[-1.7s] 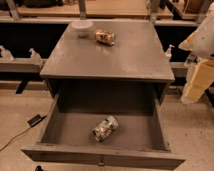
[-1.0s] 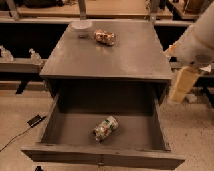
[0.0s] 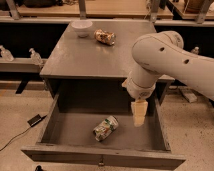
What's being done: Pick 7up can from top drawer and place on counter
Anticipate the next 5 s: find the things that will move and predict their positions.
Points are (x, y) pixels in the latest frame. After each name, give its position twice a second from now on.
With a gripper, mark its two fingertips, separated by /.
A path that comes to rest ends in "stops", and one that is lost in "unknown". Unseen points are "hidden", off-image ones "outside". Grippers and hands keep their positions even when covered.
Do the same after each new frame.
green and white 7up can: (106, 128) (106, 128) (106, 128) (106, 128) (107, 131) (105, 127) (101, 114) (97, 102) (97, 98) (101, 81) (104, 69)
robot gripper with yellow fingers: (122, 85)/(138, 126) (109, 103)/(132, 136) (100, 113)/(126, 141) (97, 120)/(121, 143) (102, 127)/(114, 139) (100, 123)/(113, 135) (95, 109)/(109, 121) (91, 97)/(105, 109) (91, 93)/(105, 106) (94, 75)/(107, 89) (96, 61)/(109, 79)

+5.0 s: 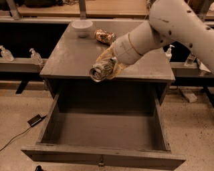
green and white 7up can: (104, 69) (107, 59) (107, 54) (104, 52) (102, 50) (102, 49) (106, 49) (109, 50) (113, 54) (115, 56) (115, 56)
robot gripper with yellow fingers: (96, 61)/(109, 79) (100, 50)/(109, 69) (100, 45)/(106, 65) (99, 44)/(103, 63) (98, 41)/(99, 61) (99, 41)/(98, 60) (104, 42)/(101, 60) (108, 44)/(105, 60) (113, 48)/(108, 62) (115, 50)/(110, 64) (115, 50)/(109, 64)

